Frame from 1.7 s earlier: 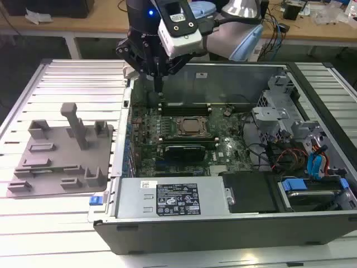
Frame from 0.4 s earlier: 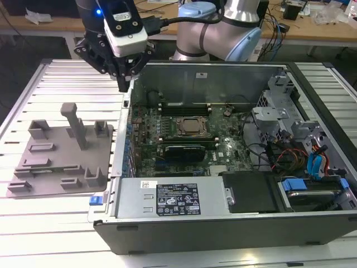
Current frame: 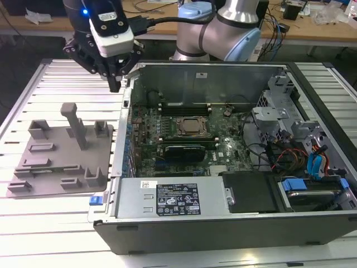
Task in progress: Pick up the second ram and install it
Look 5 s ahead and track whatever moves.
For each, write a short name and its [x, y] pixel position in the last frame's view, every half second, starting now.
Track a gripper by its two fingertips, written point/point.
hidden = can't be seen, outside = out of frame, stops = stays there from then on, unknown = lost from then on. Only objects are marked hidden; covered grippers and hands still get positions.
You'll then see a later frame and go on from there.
black two-finger gripper: [113, 92]/[117, 92] [106, 92]/[109, 92] [98, 92]/[102, 92] [91, 92]/[95, 92] [84, 93]/[88, 93] [75, 93]/[79, 93] [67, 93]/[71, 93] [61, 93]/[65, 93] [55, 93]/[59, 93] [47, 93]/[51, 93] [37, 94]/[40, 94]

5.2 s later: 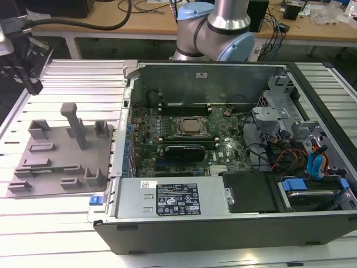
black two-finger gripper: [32, 94]/[36, 94] [26, 94]/[30, 94] [20, 94]/[24, 94] [13, 95]/[17, 95] [7, 95]/[11, 95] [4, 95]/[8, 95] [12, 95]/[15, 95] [19, 96]/[23, 96] stops

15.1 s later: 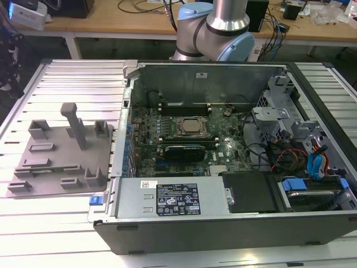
black two-finger gripper: [19, 98]/[22, 95] [19, 98]/[22, 95] [19, 98]/[22, 95] [18, 99]/[22, 94] [17, 100]/[23, 94] [16, 101]/[23, 93] [14, 102]/[23, 93] [18, 108]/[27, 99] [21, 114]/[30, 105] [25, 120]/[33, 111] [28, 126]/[36, 117]

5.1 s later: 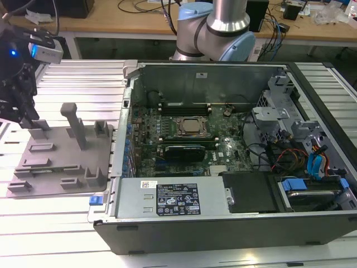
black two-finger gripper: [29, 127]/[37, 118] [32, 130]/[39, 121] [34, 133]/[41, 124] [37, 136]/[43, 127] [39, 139]/[45, 130] [40, 141]/[46, 131] [41, 143]/[47, 134] [43, 145]/[48, 135] [44, 147]/[49, 137] [45, 153]/[50, 143] [46, 158]/[51, 149]

